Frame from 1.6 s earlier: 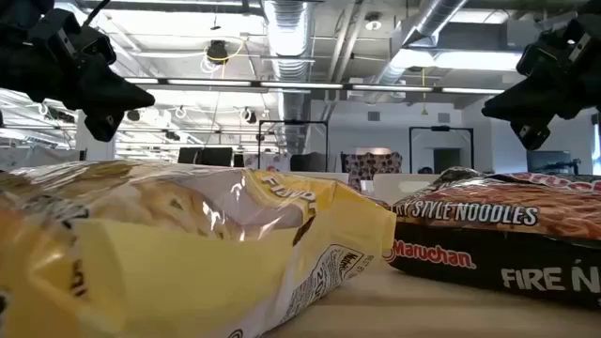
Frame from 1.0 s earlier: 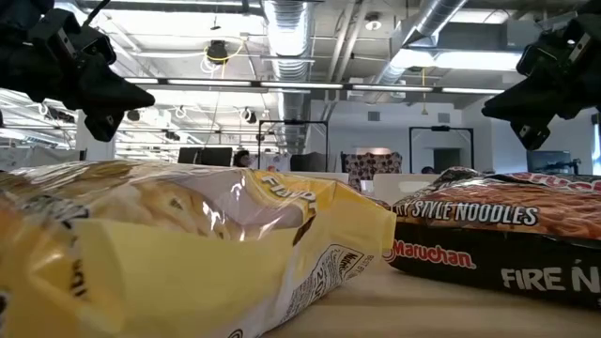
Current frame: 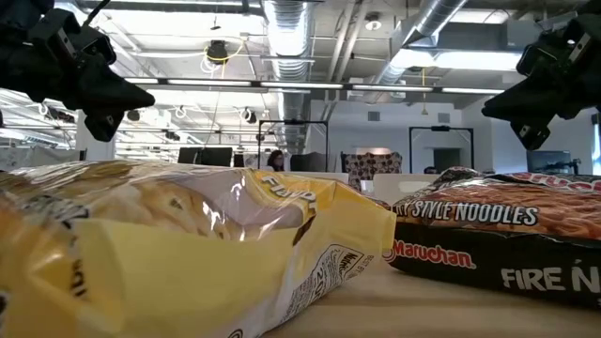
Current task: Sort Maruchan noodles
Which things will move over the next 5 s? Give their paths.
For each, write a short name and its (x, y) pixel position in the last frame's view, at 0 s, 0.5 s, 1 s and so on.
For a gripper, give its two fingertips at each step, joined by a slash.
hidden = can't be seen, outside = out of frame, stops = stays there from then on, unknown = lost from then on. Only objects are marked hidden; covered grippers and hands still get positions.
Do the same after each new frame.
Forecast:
robot's right gripper: (485, 108)/(482, 115) (485, 108)/(482, 115) (485, 108)/(482, 115) (485, 108)/(482, 115) (485, 108)/(482, 115) (484, 105)/(481, 112) (484, 104)/(481, 111) (474, 94)/(472, 102) outside/(481, 10) outside outside/(469, 23)

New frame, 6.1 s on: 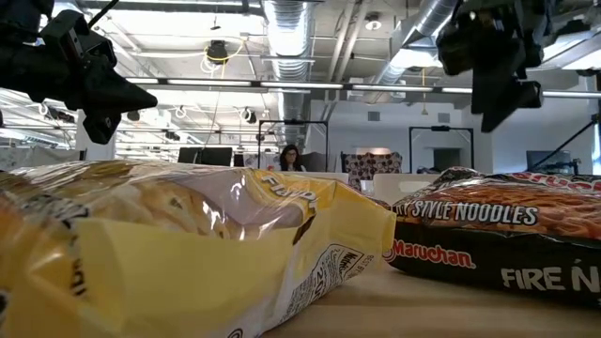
black and orange noodle packet: (458, 200) (455, 203) (452, 200) (448, 186) (437, 161) (426, 136) (411, 117) (390, 107) (392, 140) (398, 174) (396, 177)
robot's right gripper: (472, 117)/(483, 136) (469, 170)/(481, 182) (462, 209)/(474, 215) (469, 214)/(470, 214) (447, 152)/(447, 152) (432, 105)/(432, 105) (403, 77)/(403, 77) (398, 91)/(398, 91) (403, 131)/(403, 130) (403, 157)/(403, 157) (402, 163)/(400, 162)

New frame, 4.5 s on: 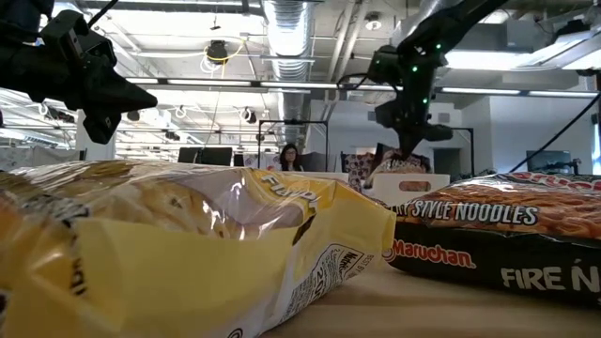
robot's left gripper: (154, 102)/(154, 102) (154, 102)/(154, 102) (154, 102)/(154, 102) (154, 102)/(154, 102) (158, 101)/(158, 101) (163, 87)/(163, 85) (163, 82)/(164, 67) (170, 22)/(170, 5) (189, 46)/(192, 28) (192, 91)/(199, 72) (178, 131)/(186, 116)
robot's right gripper: (403, 157)/(403, 157) (402, 163)/(400, 162) (398, 163)/(395, 160) (405, 157)/(400, 151) (406, 139)/(403, 134) (399, 112)/(398, 107) (398, 81)/(398, 77) (397, 68)/(398, 64) (400, 69)/(401, 66) stops

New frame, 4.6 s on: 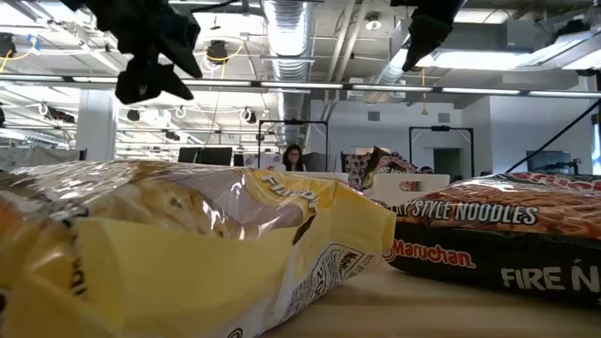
orange Saucy Noods packet: hidden hidden hidden hidden hidden hidden hidden hidden hidden (178, 163) (177, 179)
robot's left gripper: (192, 98)/(199, 80) (173, 137)/(181, 122) (132, 154)/(147, 144) (90, 156)/(110, 148) (98, 176)/(119, 169) (97, 206)/(119, 203) (120, 212)/(129, 211) (141, 195)/(141, 195) (180, 135)/(180, 135) (176, 130)/(176, 130) (172, 158)/(172, 158)
robot's right gripper: (402, 71)/(404, 68) (402, 71)/(404, 69) (401, 71)/(404, 69) (401, 71)/(404, 69) (401, 71)/(404, 69) (401, 71)/(404, 69) (400, 70)/(403, 68) (400, 70)/(403, 68) (400, 70)/(403, 68) (399, 70)/(402, 68) (390, 66)/(392, 67)

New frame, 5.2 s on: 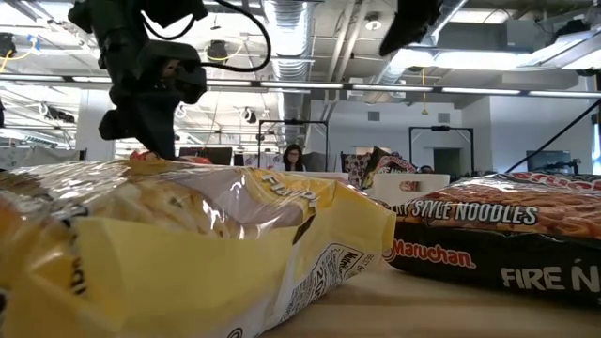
orange Saucy Noods packet: (177, 188) (183, 183) (183, 183) (183, 183) hidden hidden hidden (234, 152) (224, 125) (218, 117) (217, 137)
red noodle packet: (317, 210) (317, 210) (317, 210) (317, 210) (323, 201) (340, 199) (351, 199) stops
robot's left gripper: (172, 159)/(172, 159) (181, 153)/(181, 153) (180, 153)/(180, 153) (184, 155)/(191, 147) (174, 219)/(191, 210) (192, 232)/(196, 230) (210, 197)/(210, 197) (212, 136)/(212, 136) (207, 108)/(207, 108) (199, 102)/(199, 102) (199, 123)/(199, 123)
robot's right gripper: (378, 47)/(377, 53) (358, 17)/(352, 26) (344, 27)/(339, 33) (342, 24)/(338, 30) (341, 26)/(338, 32) (342, 27)/(338, 33) (342, 27)/(338, 33) (342, 30)/(338, 34) (341, 34)/(338, 38) (340, 40)/(340, 44) (340, 40)/(340, 45)

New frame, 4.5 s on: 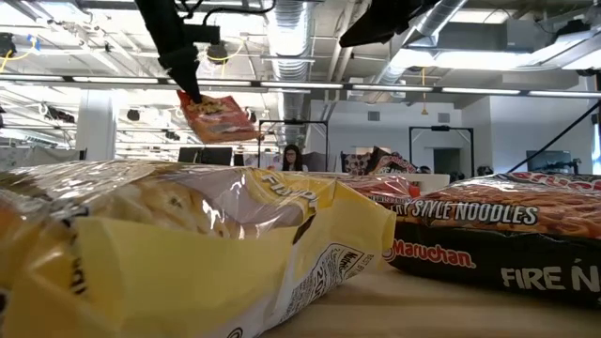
orange Saucy Noods packet: (218, 117) (217, 137) (216, 157) (215, 171) (215, 175) (215, 178) (215, 178) (216, 181) hidden hidden hidden
robot's left gripper: (199, 102)/(199, 102) (199, 123)/(199, 123) (209, 146)/(209, 146) (206, 155)/(206, 155) (200, 152)/(200, 157) (214, 133)/(215, 137) (227, 122)/(230, 117) (204, 158)/(207, 154) (198, 179)/(202, 179) (206, 179)/(209, 179) (220, 145)/(223, 143)
robot's right gripper: (340, 40)/(340, 44) (340, 40)/(340, 45) (340, 40)/(340, 45) (341, 41)/(340, 45) (341, 42)/(340, 46) (341, 42)/(341, 46) (341, 42)/(341, 48) (341, 44)/(342, 50) (341, 47)/(342, 52) (341, 47)/(342, 52) (344, 50)/(346, 56)

